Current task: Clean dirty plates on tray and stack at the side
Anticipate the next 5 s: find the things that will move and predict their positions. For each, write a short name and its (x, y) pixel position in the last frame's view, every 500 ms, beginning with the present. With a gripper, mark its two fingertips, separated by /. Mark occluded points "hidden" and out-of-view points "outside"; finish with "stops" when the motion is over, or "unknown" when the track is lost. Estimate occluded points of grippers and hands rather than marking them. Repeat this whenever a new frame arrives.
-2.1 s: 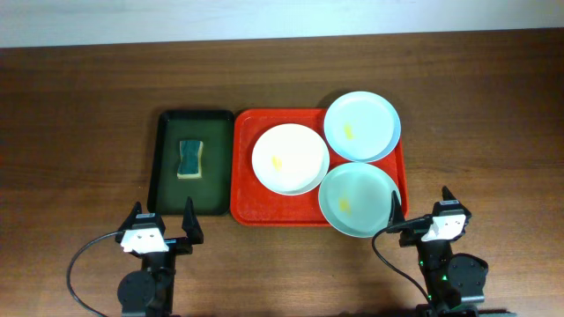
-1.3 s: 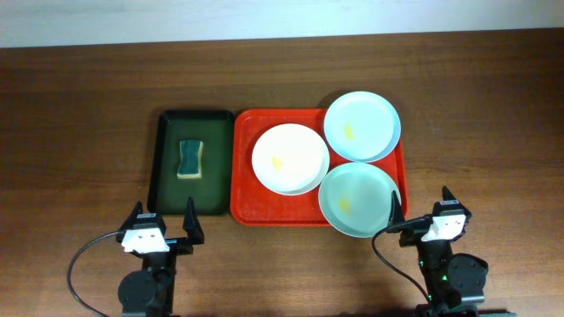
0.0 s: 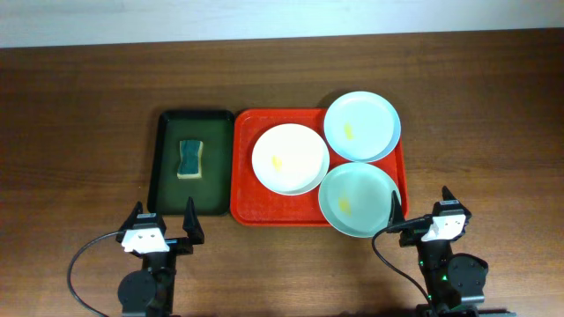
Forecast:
robot's left gripper: (142, 203)/(189, 199) (145, 202)/(192, 199) (168, 195)/(213, 204) (114, 209)/(187, 235) (75, 188)/(155, 202) (164, 151)/(211, 159) (192, 125)/(192, 125) (197, 125)/(197, 125) (185, 110)/(185, 110) (168, 122)/(168, 122) (168, 122)/(168, 122)
robot's right gripper: (394, 192)/(441, 188) (394, 192)/(441, 188) (396, 190)/(439, 190) (398, 188)/(447, 174) (417, 180)/(473, 176) (391, 172)/(438, 175) (374, 168)/(412, 176) (371, 151)/(403, 159) (360, 139)/(390, 145) (328, 152)/(347, 152) (323, 154)/(333, 155)

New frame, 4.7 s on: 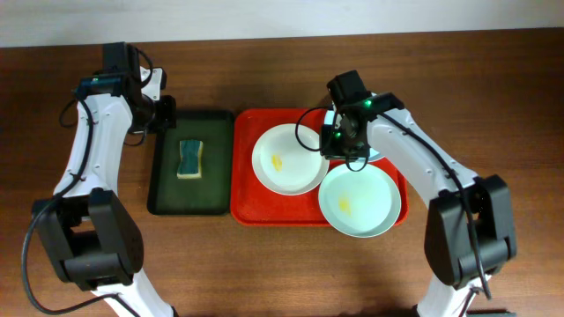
robot's left gripper: (168, 122)/(168, 122) (169, 122)/(169, 122) (169, 122)/(169, 122) (169, 122)/(169, 122) (169, 122)/(172, 122) (180, 144)/(197, 144) (185, 146)/(201, 147) stops
robot's right gripper: (327, 154)/(333, 154) (324, 152)/(333, 153) (327, 158)/(333, 158) (329, 161)/(329, 161) (323, 162)/(323, 162) stops

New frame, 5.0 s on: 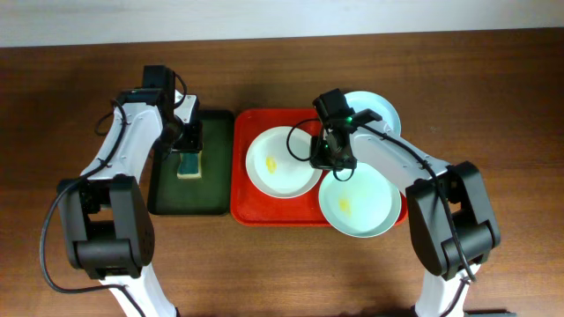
green and yellow sponge: (190, 159) (190, 159) (190, 159) (190, 159) (190, 159) (191, 160) (191, 161) (191, 161) (185, 133) (183, 108) (195, 123)
robot's left gripper: (185, 146)/(201, 146) (185, 146)/(201, 146) (187, 148)/(200, 148) (185, 154)/(198, 154) (188, 159)/(198, 159) (183, 156)/(201, 155) (188, 159)/(199, 158) (191, 161)/(197, 161) (192, 152)/(192, 152) (183, 120)/(183, 120) (202, 136)/(202, 136)
robot's right gripper: (321, 163)/(324, 164) (321, 163)/(323, 163) (322, 164)/(322, 164) (322, 164)/(322, 164) (322, 164)/(322, 164) (322, 164)/(322, 164) (322, 164)/(323, 164) (322, 164)/(322, 164) (322, 165)/(323, 165) (313, 171)/(313, 171) (310, 168)/(317, 168)

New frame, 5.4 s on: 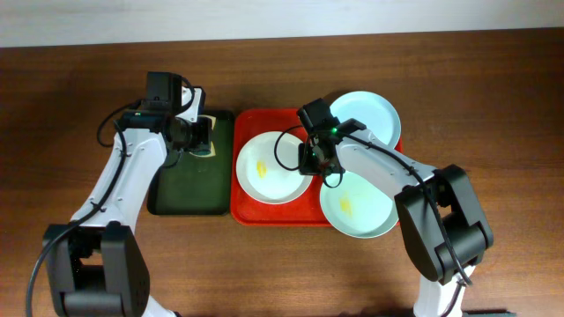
green and yellow sponge: (204, 136) (204, 136) (205, 136) (223, 147) (241, 159) (254, 168) (253, 166) (255, 169) (261, 166) (266, 158) (262, 168)
robot's left gripper: (203, 137)/(203, 137) (203, 137)/(203, 137) (205, 137)/(205, 137) (226, 142)/(226, 142) (257, 170)/(257, 170) (258, 166)/(258, 166) (254, 162)/(254, 162) (255, 165)/(255, 165) (270, 172)/(270, 172) (265, 150)/(265, 150) (263, 167)/(263, 167)
robot's right gripper: (313, 168)/(314, 168) (315, 173)/(315, 173) (315, 173)/(315, 173) (312, 176)/(312, 176) (312, 176)/(312, 176) (310, 175)/(310, 175) (312, 179)/(313, 179) stops

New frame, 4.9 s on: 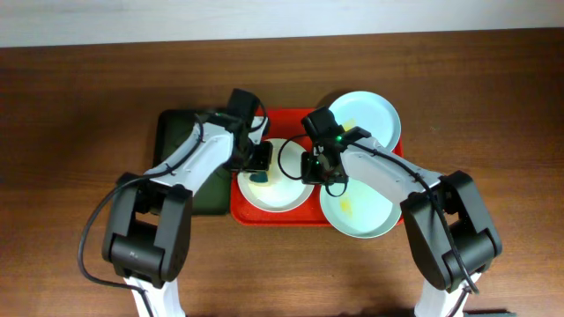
green and yellow sponge: (260, 166) (271, 173) (260, 166) (255, 173) (267, 173) (284, 176) (262, 166) (264, 167) (281, 170) (227, 157) (191, 171)
robot's left gripper: (263, 166)/(263, 166) (276, 175)/(276, 175) (262, 166)/(262, 166) (257, 174)/(257, 174) (273, 175)/(273, 175) (291, 177)/(291, 177) (264, 165)/(264, 165) (264, 165)/(264, 165) (287, 173)/(287, 173) (221, 140)/(221, 140) (189, 179)/(189, 179)

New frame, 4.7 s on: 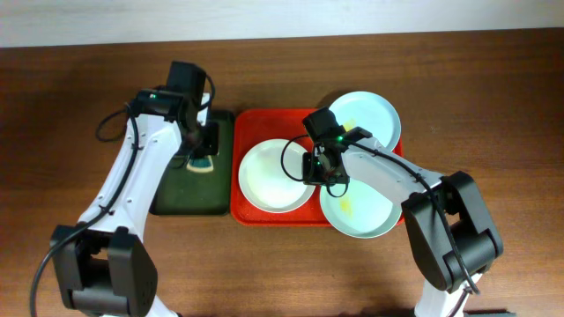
green and yellow sponge: (200, 153) (185, 183) (175, 183) stops
white plate: (277, 176) (277, 176) (277, 176) (284, 173) (242, 142) (218, 113) (199, 98) (189, 83) (215, 135) (256, 235) (273, 275)
robot's left gripper: (202, 152)/(202, 152) (184, 181)/(184, 181) (176, 181)/(176, 181) stops
robot's right gripper: (315, 178)/(316, 178) (315, 179)/(316, 179) (316, 180)/(316, 180) (321, 166)/(321, 166) (290, 123)/(290, 123) (255, 111)/(255, 111) (237, 88)/(237, 88) (210, 70)/(210, 70) (209, 71)/(209, 71) (235, 82)/(235, 81) (310, 156)/(325, 148)

